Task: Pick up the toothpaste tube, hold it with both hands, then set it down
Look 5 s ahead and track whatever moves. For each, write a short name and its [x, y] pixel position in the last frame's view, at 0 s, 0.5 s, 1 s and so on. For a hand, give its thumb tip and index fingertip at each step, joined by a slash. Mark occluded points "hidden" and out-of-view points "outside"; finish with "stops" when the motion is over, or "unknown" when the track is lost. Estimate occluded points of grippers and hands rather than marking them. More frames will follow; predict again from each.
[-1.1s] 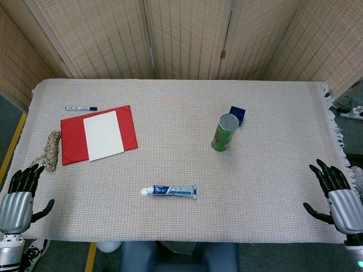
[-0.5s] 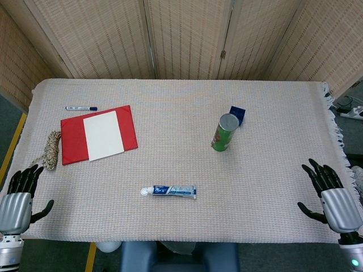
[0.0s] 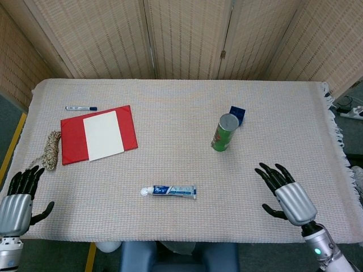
blue and white toothpaste tube: [170, 192] [170, 192] [170, 192] [170, 192] [169, 191] [168, 189] [166, 184] [165, 185] [159, 190] [158, 191] [160, 192]
left robot hand: [53, 203]/[44, 168] [52, 204]/[43, 169] [52, 205]/[43, 171] [52, 205]/[44, 171] [51, 205]/[43, 170] [57, 202]/[49, 167] [82, 193]/[81, 159] [114, 189]/[121, 156] [128, 191]/[138, 158] stops
right robot hand: [263, 205]/[255, 169] [223, 204]/[210, 174] [189, 202]/[176, 180] [177, 200]/[167, 182] [172, 197]/[164, 184] [169, 193]/[163, 182] [169, 189]/[165, 177] [170, 191]/[165, 179] [164, 196]/[158, 183] stops

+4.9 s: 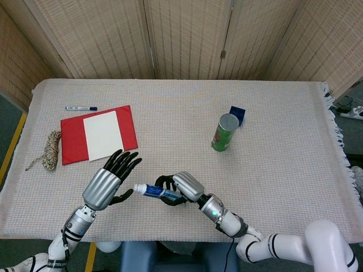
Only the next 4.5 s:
blue and white toothpaste tube: [159, 193] [164, 189] [153, 195] [146, 197] [142, 197] [142, 199] [154, 196] [172, 190] [177, 190] [177, 190]
left robot hand: [132, 190]/[142, 159] [126, 189]/[130, 152] [133, 194]/[138, 153] [140, 197]/[145, 157] [144, 199]/[150, 160] [146, 201]/[151, 163] [133, 194]/[137, 155] [115, 186]/[116, 150] [98, 182]/[93, 147] [85, 181]/[74, 145]
right robot hand: [161, 198]/[156, 186] [166, 195]/[161, 182] [155, 201]/[149, 189] [147, 203]/[142, 191] [142, 202]/[137, 190] [142, 205]/[136, 192] [154, 201]/[149, 189] [174, 194]/[165, 179] [200, 187]/[185, 162] [228, 178]/[212, 148]

